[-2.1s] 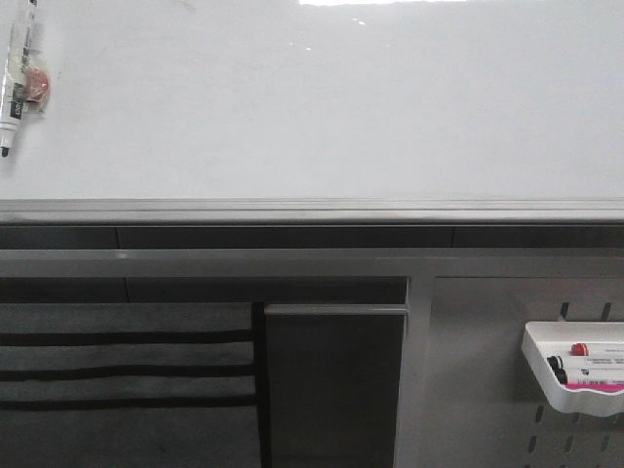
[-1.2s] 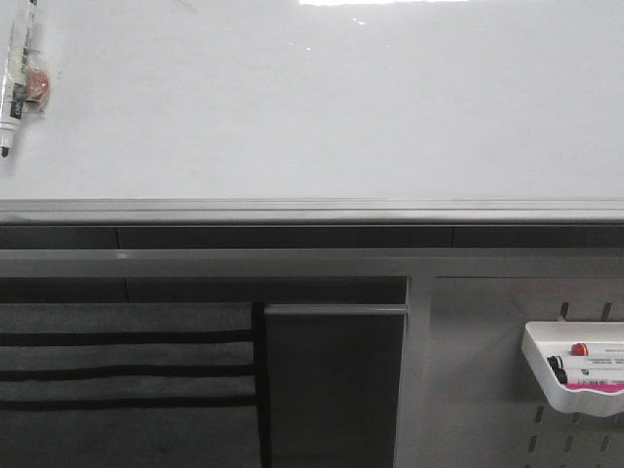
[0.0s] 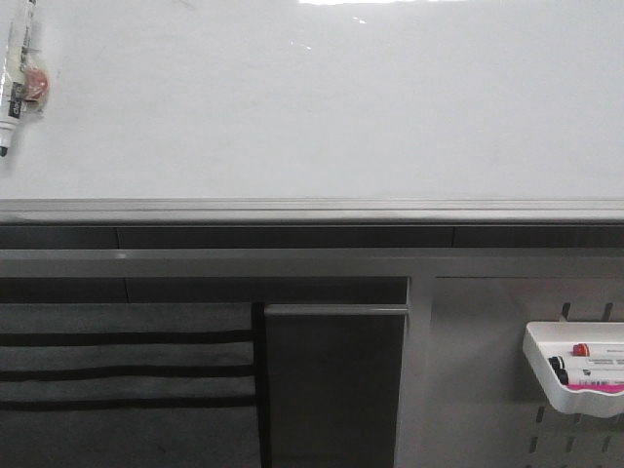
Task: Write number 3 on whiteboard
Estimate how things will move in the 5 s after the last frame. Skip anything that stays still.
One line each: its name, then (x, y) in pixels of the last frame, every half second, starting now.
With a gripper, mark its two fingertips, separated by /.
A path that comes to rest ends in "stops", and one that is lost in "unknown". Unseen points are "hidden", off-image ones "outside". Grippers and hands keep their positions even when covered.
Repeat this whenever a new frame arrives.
black whiteboard marker with taped red magnet: (19, 74) (19, 74) (19, 74) (19, 74) (19, 74) (18, 73) (19, 78) (61, 96) (161, 106) (224, 96) (229, 92)
left gripper: outside outside outside outside outside outside (43, 92)/(35, 129) (46, 133)/(41, 146) (104, 187)/(107, 153) (156, 193)/(158, 147) (162, 188)/(163, 143)
right gripper: outside outside outside outside outside outside outside outside (490, 40)/(482, 16) (303, 68)/(297, 39) (268, 80)/(265, 51)

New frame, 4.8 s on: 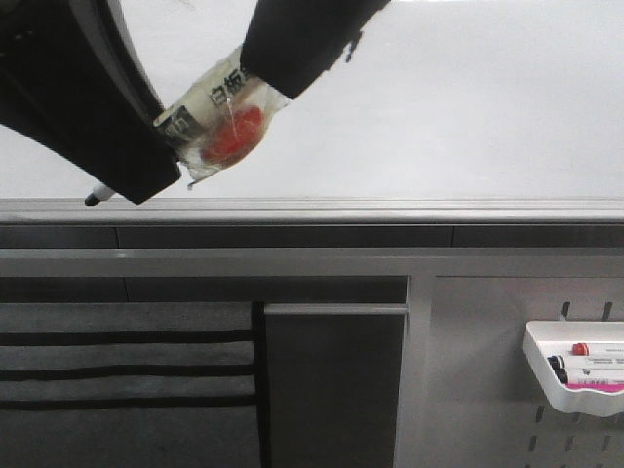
black whiteboard marker with taped red magnet: (227, 94) (231, 90) (234, 82) (443, 24) (467, 5) (409, 7) (357, 26) (354, 67) (317, 123) (392, 85) (410, 63)
left gripper: (160, 189)/(162, 144) (164, 187)/(166, 141) (172, 170)/(174, 119) outside outside outside outside outside outside outside outside
right gripper: (267, 82)/(263, 53) (270, 77)/(266, 49) (271, 71)/(269, 44) outside outside outside (397, 10)/(378, 8) (389, 50)/(367, 45) (352, 109)/(330, 104) (429, 74)/(415, 53) (452, 52)/(441, 28)

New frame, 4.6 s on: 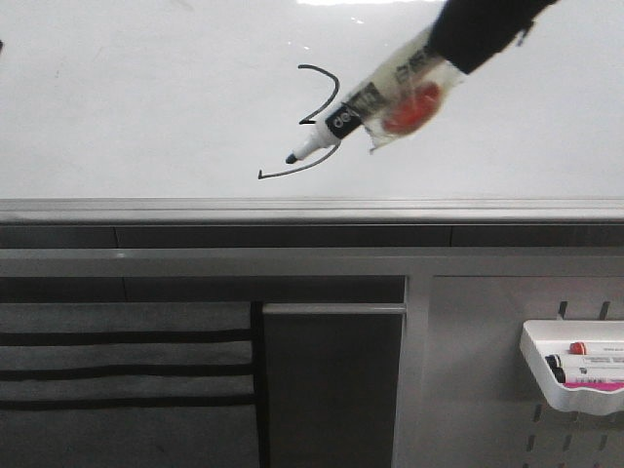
black whiteboard marker with taped red magnet: (412, 72) (409, 60) (406, 48) (401, 38) (350, 28) (216, 18) (56, 31) (54, 55) stops
left gripper: outside outside outside (344, 120)/(336, 84) (306, 106)/(298, 72) (202, 69)/(192, 54) (83, 55)/(64, 82) (102, 78)/(69, 103) outside outside outside
right gripper: (450, 61)/(439, 37) (453, 50)/(441, 26) (455, 38)/(443, 15) (453, 28)/(442, 5) (449, 23)/(439, 2) outside outside outside outside outside outside

